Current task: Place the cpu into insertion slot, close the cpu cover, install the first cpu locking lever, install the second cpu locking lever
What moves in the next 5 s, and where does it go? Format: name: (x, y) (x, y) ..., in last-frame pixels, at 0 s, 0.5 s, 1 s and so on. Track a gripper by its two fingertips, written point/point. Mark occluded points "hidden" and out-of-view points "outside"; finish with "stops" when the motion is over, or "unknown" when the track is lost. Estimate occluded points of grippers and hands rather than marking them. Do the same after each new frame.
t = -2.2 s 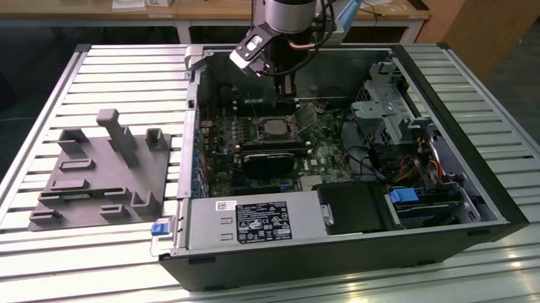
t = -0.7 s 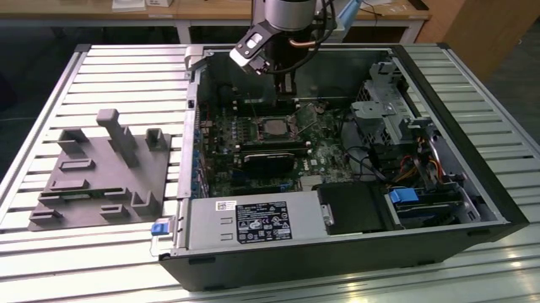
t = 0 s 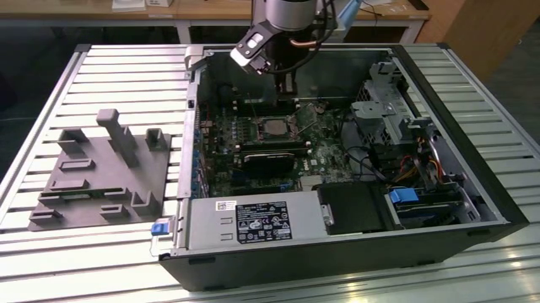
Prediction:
gripper: (283, 106)/(282, 106) (286, 106)/(286, 106) (291, 106)/(291, 106) (295, 106)/(295, 106) (299, 106)/(299, 106) (304, 106)/(304, 105) (310, 105)/(310, 105) (317, 105)/(317, 105) (324, 105)/(324, 105) (328, 105)/(328, 105) (328, 107)/(328, 107)

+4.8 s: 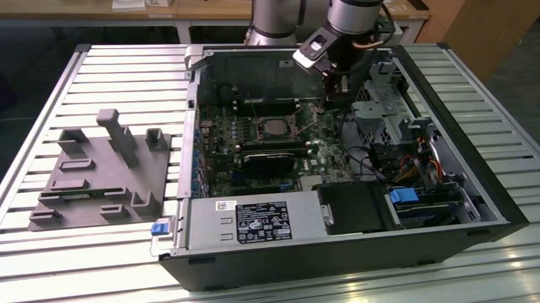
gripper: (328, 107)/(328, 107) (327, 108)/(327, 108) (327, 110)/(327, 110) (327, 111)/(327, 111) (326, 112)/(326, 112) (326, 114)/(326, 114) (326, 115)/(326, 115) (325, 116)/(325, 115) (325, 116)/(325, 115) (324, 116)/(324, 116) (320, 116)/(320, 116)

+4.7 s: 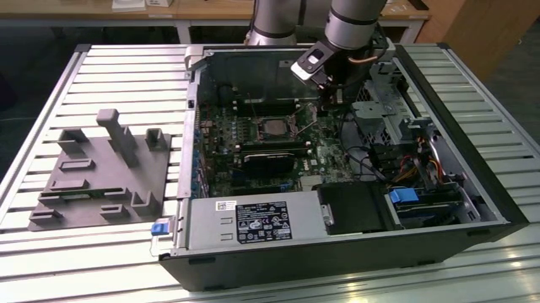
metal cpu cover: (304, 119) (302, 118) (301, 117) (300, 117) (298, 116) (296, 115) (293, 115) (284, 122) (276, 128) stops
gripper: (323, 116)/(323, 116) (318, 116)/(318, 116) (313, 116)/(313, 115) (313, 116)/(313, 115) (310, 116)/(310, 116) (305, 115)/(305, 115) (300, 115)/(300, 115) (294, 115)/(294, 115) (291, 115)/(291, 115) stops

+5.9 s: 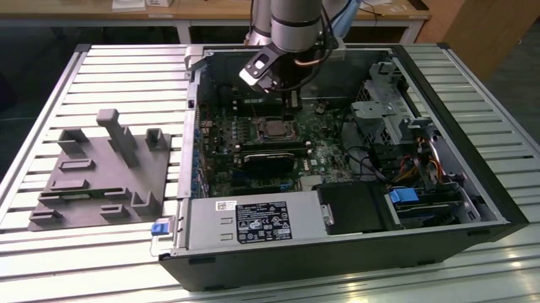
gripper: (289, 120)/(288, 120) (284, 121)/(284, 121) (281, 123)/(281, 123) (277, 125)/(277, 125) stops

